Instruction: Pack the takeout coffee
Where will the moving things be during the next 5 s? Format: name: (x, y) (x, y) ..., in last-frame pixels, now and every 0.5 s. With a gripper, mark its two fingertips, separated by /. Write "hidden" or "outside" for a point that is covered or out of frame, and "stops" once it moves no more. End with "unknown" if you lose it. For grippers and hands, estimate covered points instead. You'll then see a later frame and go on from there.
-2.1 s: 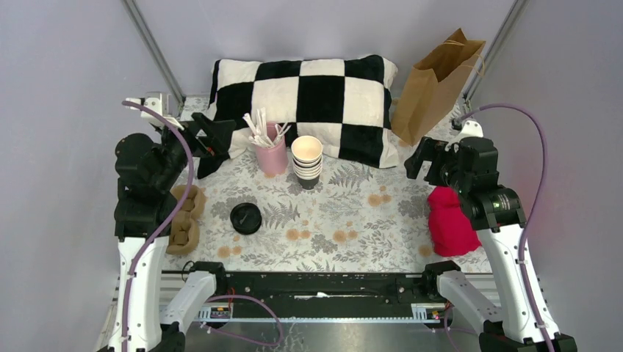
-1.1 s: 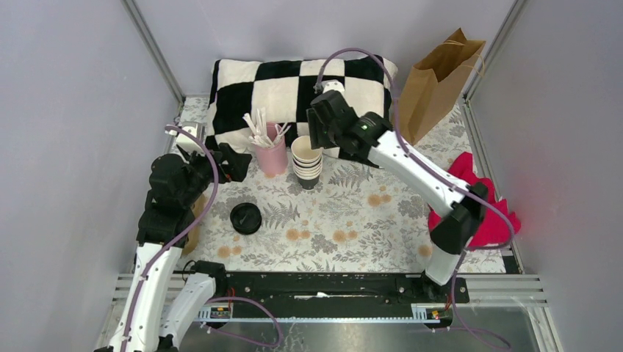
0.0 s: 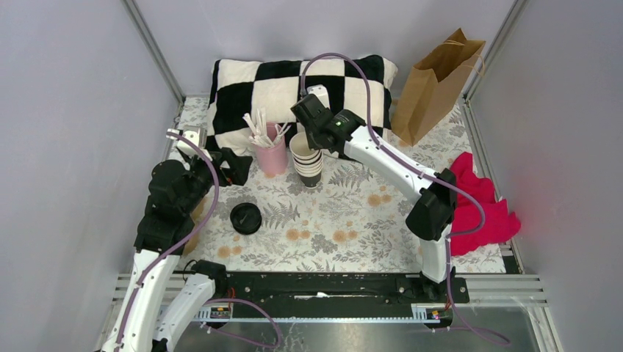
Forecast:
dark paper coffee cup: (305, 151) (302, 143) (314, 170) (318, 194) (320, 213) (320, 220) stops
robot's left gripper: (223, 153)/(251, 156) (228, 159)/(255, 161) (247, 185)/(269, 180) (252, 213)/(276, 203) (255, 213)/(270, 211) (259, 214)/(266, 213) (259, 214)/(262, 214) (259, 213)/(259, 213) (258, 204)/(258, 204) (254, 204)/(254, 204) (253, 208)/(253, 208)
robot's right gripper: (320, 140)/(320, 140) (317, 133)/(317, 133) (338, 141)/(338, 141) (330, 207)/(330, 207) (331, 208)/(332, 208) (331, 207)/(332, 207) (331, 207)/(331, 207) (331, 207)/(331, 207) (326, 211)/(337, 204) (323, 208)/(339, 199) (323, 208)/(339, 199)

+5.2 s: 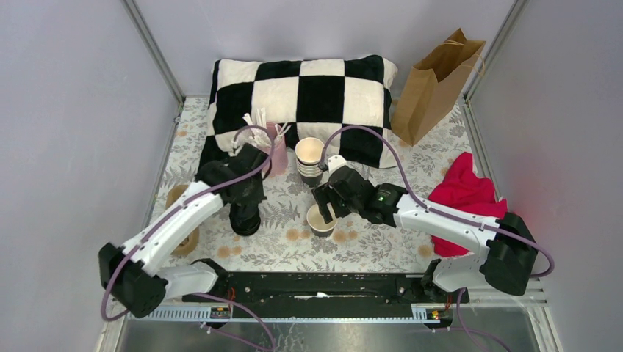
black plastic cup lid: (244, 208) (278, 172) (295, 169) (298, 171) (298, 173) (298, 174) (298, 174) (299, 174) (317, 201) (324, 215) (323, 215)
robot's left gripper: (258, 200)/(258, 200) (281, 168)/(281, 168) (295, 172)/(295, 172) (293, 173)/(293, 173) (293, 174)/(293, 174) (294, 174)/(294, 174) (294, 173)/(294, 173) (292, 172)/(293, 177) (252, 173)/(269, 169) (253, 187)/(275, 182) (253, 189)/(275, 186)
robot's right gripper: (321, 211)/(342, 198) (304, 199)/(324, 183) (295, 185)/(309, 171) (299, 179)/(313, 166) (295, 179)/(310, 167) (294, 179)/(307, 167) (295, 179)/(307, 168) (295, 178)/(308, 168) (308, 202)/(329, 191) (314, 221)/(334, 205) (314, 221)/(334, 203)

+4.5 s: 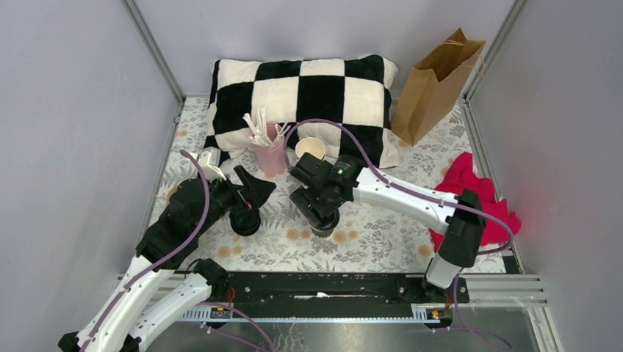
robot's left gripper: (253, 188)/(275, 183) (252, 189)/(275, 186) (252, 189)/(275, 186) (251, 189)/(275, 186) (251, 189)/(275, 186) (251, 189)/(275, 186) (251, 189)/(275, 186) (251, 189)/(275, 186) (253, 190)/(277, 187) (288, 219)/(306, 214) (302, 219)/(314, 213)
robot's right gripper: (315, 222)/(334, 205) (313, 220)/(333, 203) (314, 221)/(333, 203) (314, 222)/(333, 204) (312, 222)/(332, 203) (312, 222)/(331, 203) (312, 223)/(331, 204) (313, 224)/(332, 205) (312, 218)/(334, 197) (337, 213)/(355, 208) (331, 213)/(339, 214)

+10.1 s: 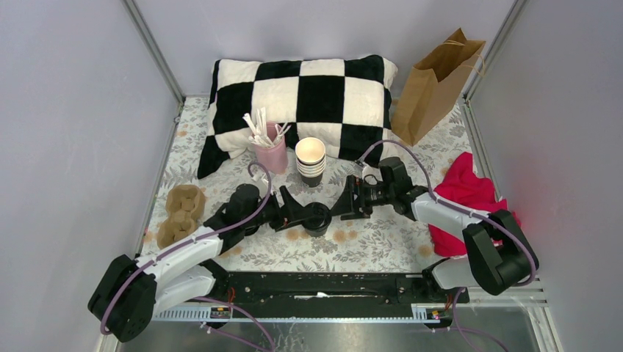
robot's left gripper: (301, 221)/(313, 214) (300, 227)/(311, 220) (300, 233)/(309, 226) (299, 233)/(309, 226) (299, 233)/(308, 226) (297, 232)/(309, 223) (286, 214)/(295, 203) (289, 222)/(295, 212) (287, 225)/(294, 215) stops
robot's right gripper: (329, 214)/(340, 218) (322, 221)/(330, 224) (320, 223)/(325, 227) (319, 220)/(324, 225) (319, 219)/(320, 224) (316, 212)/(321, 219) (315, 211)/(321, 219) (314, 212)/(320, 219) (313, 210)/(319, 217) (320, 208)/(324, 215) (320, 212)/(323, 217)

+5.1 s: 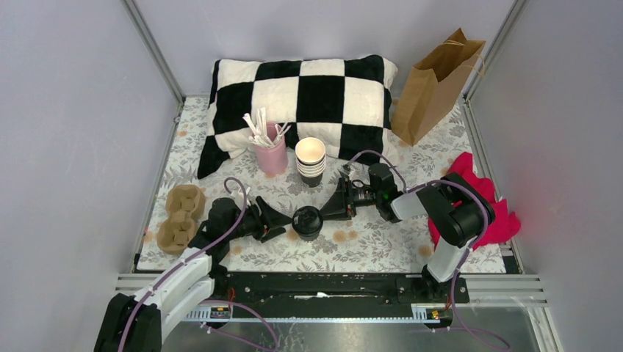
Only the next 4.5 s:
robot's left gripper: (286, 229)/(292, 220) (294, 232)/(300, 227) (294, 231)/(299, 226) (295, 230)/(300, 226) (295, 226)/(301, 223) (283, 222)/(294, 217) (270, 212)/(288, 207) (262, 207)/(284, 202) (259, 209)/(281, 204) (257, 208)/(279, 203)
robot's right gripper: (319, 213)/(322, 218) (320, 211)/(323, 215) (321, 212)/(323, 215) (321, 211)/(323, 214) (320, 207)/(325, 211) (327, 208)/(336, 213) (328, 204)/(349, 199) (305, 223)/(329, 206) stops

